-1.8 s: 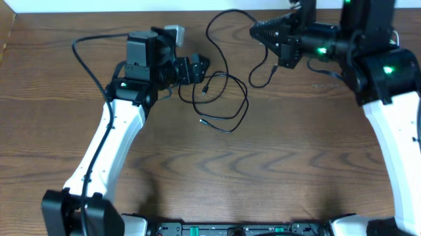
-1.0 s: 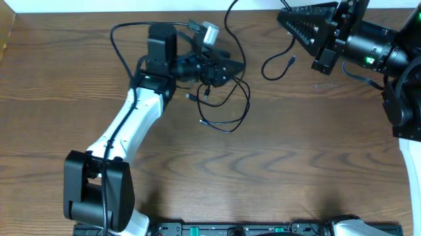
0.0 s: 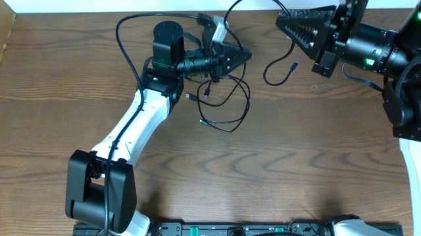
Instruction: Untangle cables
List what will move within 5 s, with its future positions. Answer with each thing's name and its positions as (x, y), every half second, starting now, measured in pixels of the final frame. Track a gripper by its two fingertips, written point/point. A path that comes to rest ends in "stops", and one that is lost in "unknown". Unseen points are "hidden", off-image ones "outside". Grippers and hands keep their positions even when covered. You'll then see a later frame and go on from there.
black USB cable: (245, 50) (239, 48) (229, 54) (219, 52) (208, 51) (218, 51) (279, 51) (356, 83) (397, 99) (398, 90) (399, 90)
black USB cable: (224, 104) (225, 103) (230, 108) (227, 108) (224, 108) (219, 113) stops
robot's left gripper: (249, 52)/(250, 53) (226, 18)/(227, 19) outside outside outside outside (208, 47)/(214, 38) (201, 67)/(213, 65) (195, 68)/(210, 65) (201, 69)/(216, 68) (193, 82)/(213, 81)
robot's right gripper: (279, 22)/(279, 22) (288, 24)/(288, 24) (248, 39)/(248, 39) (224, 52)/(224, 48) (200, 57)/(203, 39) (207, 40)/(207, 40) (277, 19)/(277, 19) (392, 49)/(392, 49) outside outside (351, 53)/(368, 71)

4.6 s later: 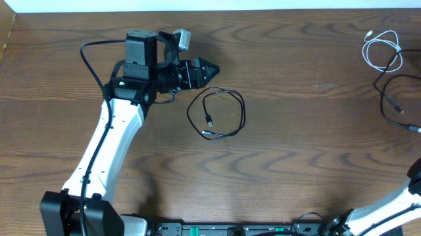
black USB cable: (218, 113) (218, 113) (218, 113) (218, 113) (218, 113) (229, 113) (242, 110) (242, 104) (262, 101) (264, 106) (264, 107)
robot's left gripper: (202, 70)/(218, 69) (185, 84)/(207, 84) (146, 92)/(169, 89) (144, 92)/(168, 89) (145, 90)/(169, 87) (146, 91)/(170, 88) (149, 91)/(172, 88) (149, 91)/(173, 88) (186, 92)/(211, 93) (227, 96)/(250, 105) (225, 103)/(249, 105)
robot's right gripper: outside (332, 54)/(352, 69) (252, 83)/(270, 82) (230, 101)/(244, 100) (235, 110)/(245, 108) (249, 115)/(258, 113) (269, 111)/(269, 111) (255, 76)/(255, 76) (264, 66)/(264, 66) (288, 64)/(290, 65) (292, 68)/(296, 69)

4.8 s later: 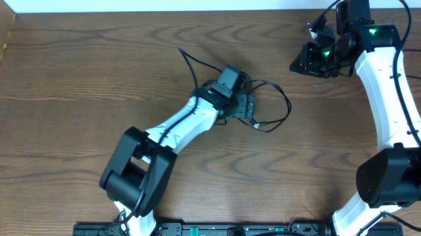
black USB cable: (264, 106) (264, 108) (264, 109) (264, 108) (257, 94) (234, 77) (222, 73) (252, 74) (318, 79) (361, 88) (396, 97)
robot's left gripper: (227, 104)/(252, 107) (224, 105)/(246, 106) (228, 112)/(242, 112) (234, 108)/(235, 108) (232, 70)/(233, 70) (190, 42)/(191, 41) (191, 37)/(192, 37) (162, 54)/(163, 53) (158, 69)/(171, 58) stops
robot's right gripper: (291, 68)/(295, 69) (293, 69)/(297, 70) (295, 70)/(299, 70) (295, 72)/(299, 72) (279, 69)/(298, 68) (261, 73)/(276, 66) (217, 66)/(225, 58) (247, 57)/(247, 57) (410, 6)/(410, 6) outside outside

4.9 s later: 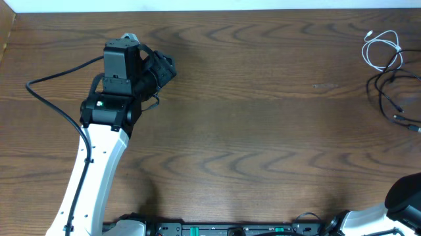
robot's left gripper: (159, 70)/(172, 59) (158, 69)/(174, 61) (148, 69)/(180, 61) (148, 69)/(180, 61) (148, 69)/(180, 61) (148, 69)/(180, 61) (148, 69)/(180, 61) (148, 69)/(180, 61) (148, 69)/(180, 61) (148, 70)/(180, 62) (124, 105)/(157, 96)
robot's right gripper: outside (391, 42)/(420, 61) (309, 58)/(346, 56) (315, 88)/(355, 82) (311, 71)/(353, 58) (311, 116)/(351, 106) (303, 133)/(339, 124) (306, 134)/(342, 129) stops

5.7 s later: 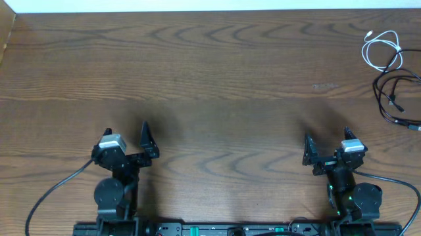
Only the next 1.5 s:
robot's left gripper: (112, 129)/(146, 124) (116, 135)/(150, 132) stops

